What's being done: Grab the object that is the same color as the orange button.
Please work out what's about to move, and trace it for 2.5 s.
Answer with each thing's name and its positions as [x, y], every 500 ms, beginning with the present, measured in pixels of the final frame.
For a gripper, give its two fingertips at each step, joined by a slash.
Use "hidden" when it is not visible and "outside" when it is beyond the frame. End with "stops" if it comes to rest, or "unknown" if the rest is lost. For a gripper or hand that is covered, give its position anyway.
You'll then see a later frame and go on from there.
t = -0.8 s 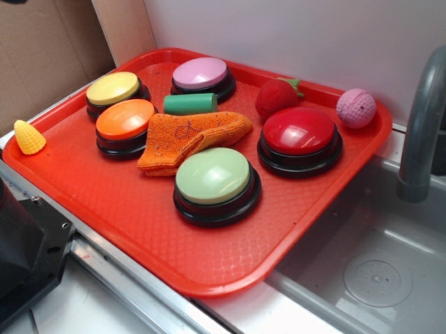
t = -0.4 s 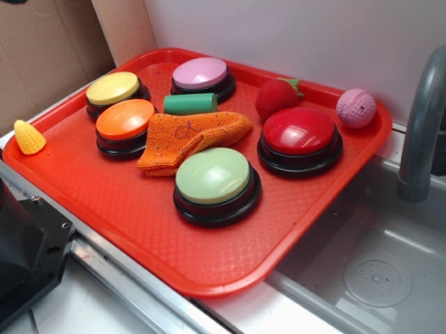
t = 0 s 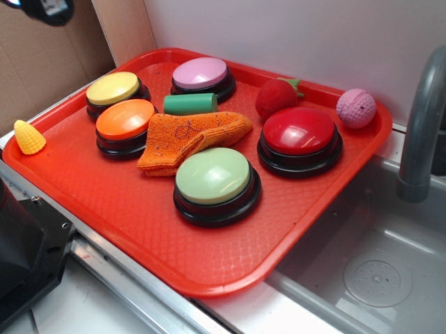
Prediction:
robot's right gripper: [32, 8]/[65, 20] [116, 55]/[152, 69] [169, 94]/[201, 112] [180, 120]/[211, 139] [185, 129]/[207, 142] [185, 136]/[196, 142]

